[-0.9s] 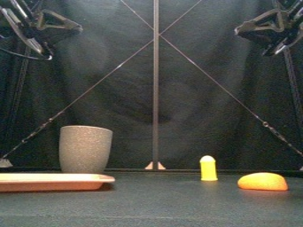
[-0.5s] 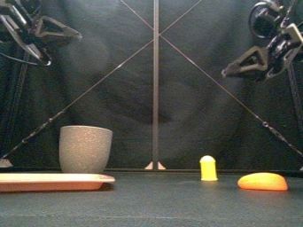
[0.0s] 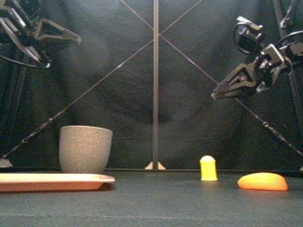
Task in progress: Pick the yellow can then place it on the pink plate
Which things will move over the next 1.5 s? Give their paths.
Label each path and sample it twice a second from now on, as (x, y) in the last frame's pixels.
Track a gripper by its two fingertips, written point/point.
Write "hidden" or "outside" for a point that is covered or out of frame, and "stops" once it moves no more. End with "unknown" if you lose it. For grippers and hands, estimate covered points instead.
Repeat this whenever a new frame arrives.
left gripper: (80, 39)/(79, 41) (81, 42)/(80, 43) (80, 48)/(78, 49) (80, 51)/(78, 52)
right gripper: (213, 96)/(214, 93) (210, 128)/(210, 119) (204, 157)/(204, 149) (203, 171)/(203, 166)

